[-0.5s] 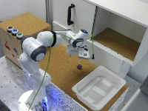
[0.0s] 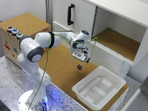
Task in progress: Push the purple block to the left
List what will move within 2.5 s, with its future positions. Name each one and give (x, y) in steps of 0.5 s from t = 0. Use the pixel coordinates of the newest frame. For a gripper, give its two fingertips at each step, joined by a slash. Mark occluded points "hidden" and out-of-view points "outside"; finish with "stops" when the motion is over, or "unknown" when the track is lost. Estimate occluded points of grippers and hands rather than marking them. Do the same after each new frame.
gripper: (82, 61)/(75, 58) (85, 64)/(78, 60) (85, 63)/(78, 60) (86, 68)/(80, 64) (87, 69)/(81, 66) (86, 68)/(84, 67)

